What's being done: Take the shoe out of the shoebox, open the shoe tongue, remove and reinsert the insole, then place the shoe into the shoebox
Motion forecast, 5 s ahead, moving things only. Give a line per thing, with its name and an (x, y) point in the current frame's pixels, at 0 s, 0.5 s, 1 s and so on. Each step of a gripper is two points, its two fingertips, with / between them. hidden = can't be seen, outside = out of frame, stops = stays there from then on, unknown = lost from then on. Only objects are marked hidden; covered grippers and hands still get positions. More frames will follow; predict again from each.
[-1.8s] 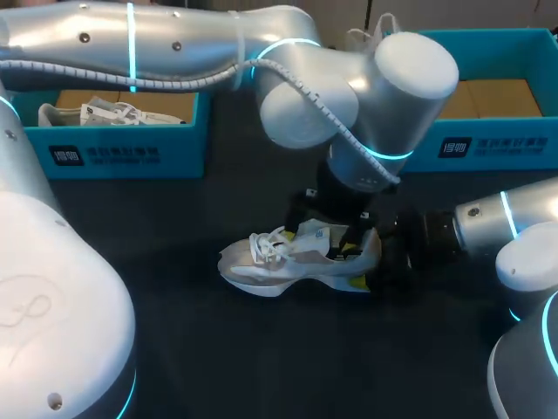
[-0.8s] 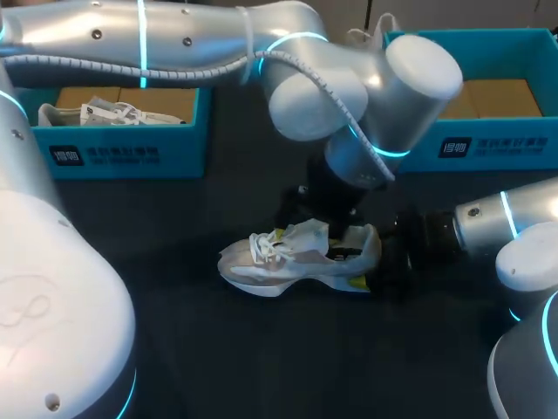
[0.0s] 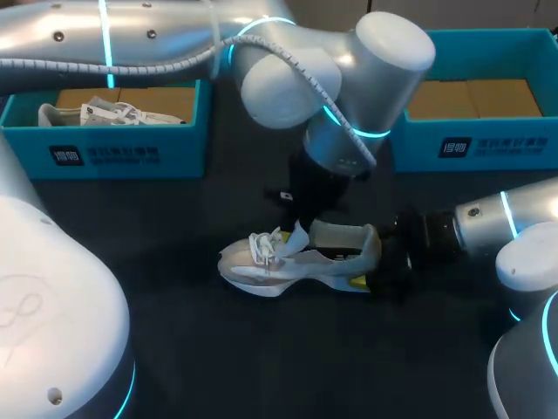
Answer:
robot's left gripper: (285, 239)/(287, 239) (260, 242)/(263, 242) (233, 249)/(252, 250) (216, 260)/(241, 258) (199, 263)/(239, 259) (195, 262)/(240, 257) (194, 260)/(240, 254) (198, 237)/(248, 240) (220, 197)/(268, 216) (253, 168)/(288, 202) (301, 170)/(313, 209)

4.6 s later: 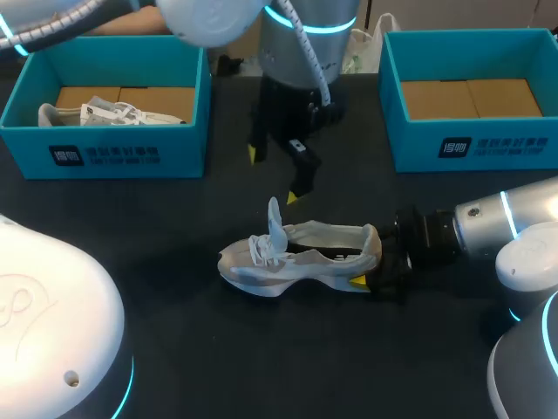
robot's left gripper: (261, 164)/(292, 199) (310, 176)/(317, 209) (320, 198)/(319, 199) (312, 201)/(311, 202) (324, 207)/(324, 207) (326, 229)/(326, 230) (327, 236)/(327, 237) (327, 252)/(326, 252) (328, 263)/(328, 263) (324, 267)/(324, 268) (329, 259)/(326, 270)

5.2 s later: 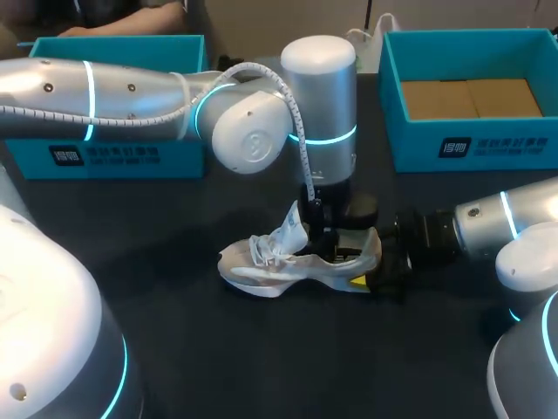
blue and black insole: (303, 263) (303, 263) (303, 263) (303, 261) (304, 257) (305, 251) (307, 247) (312, 244) (317, 246) stops
robot's left gripper: (329, 260)/(326, 271) (333, 256)/(326, 274) (329, 259)/(328, 263) (325, 258)/(324, 261) (319, 251)/(318, 254) (316, 237)/(316, 239) (314, 228)/(314, 229) (323, 225)/(323, 227) (336, 232)/(336, 234) (338, 225)/(338, 246) (337, 230)/(338, 253)

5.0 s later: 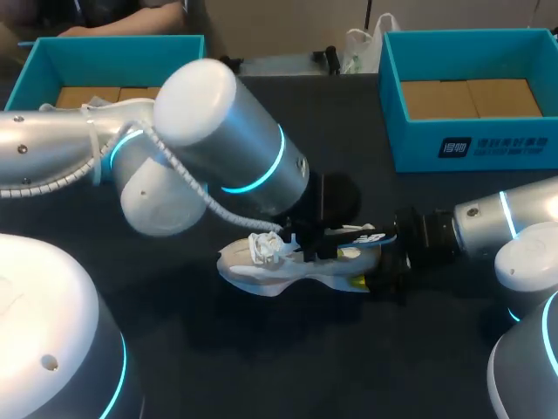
blue and black insole: (320, 250) (321, 251) (321, 250) (326, 244) (332, 237) (339, 218) (347, 192) (354, 165) (350, 150) (350, 146) (364, 120)
robot's left gripper: (337, 230)/(338, 253) (346, 235)/(348, 259) (351, 236)/(352, 257) (353, 245)/(353, 247) (356, 231)/(356, 234) (371, 212)/(371, 214) (389, 184)/(389, 186) (389, 152)/(389, 154) (370, 134)/(370, 135) (372, 127)/(372, 128) (386, 83)/(386, 83)

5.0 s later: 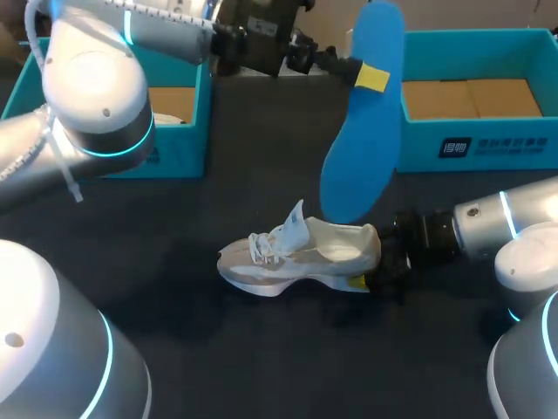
blue and black insole: (364, 120) (359, 135) (354, 136) (350, 145) (348, 154) (349, 159) (349, 165) (348, 187) (346, 215) (345, 219) (345, 219)
robot's left gripper: (386, 83)/(386, 83) (377, 80)/(378, 79) (369, 84)/(370, 83) (371, 77)/(372, 75) (369, 91)/(370, 88) (369, 96)/(369, 94) (372, 102)/(373, 101) (372, 134)/(373, 133) (368, 167)/(368, 166) (365, 171)/(366, 170) (365, 171)/(365, 170)

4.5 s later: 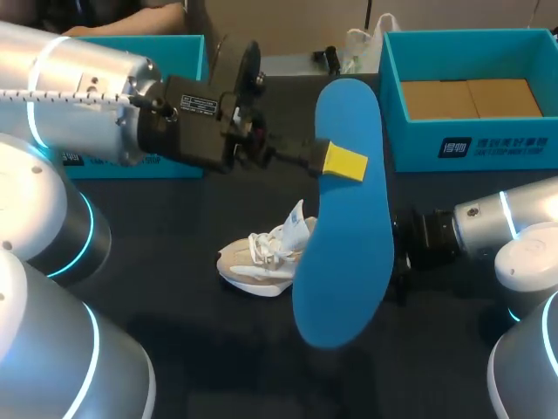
blue and black insole: (345, 219) (345, 219) (342, 216) (334, 203) (337, 199) stops
robot's left gripper: (365, 171)/(366, 170) (365, 171)/(365, 170) (363, 167)/(364, 166) (355, 157)/(355, 156) (360, 152)/(360, 151) stops
robot's right gripper: (349, 282)/(349, 249) (349, 283)/(349, 248) (349, 284)/(349, 248) (349, 284)/(349, 248) (357, 282)/(357, 246) (367, 271)/(370, 235) (371, 254)/(379, 218) (363, 254)/(372, 214) (357, 254)/(364, 213) (350, 243)/(355, 203) (346, 245)/(348, 205)

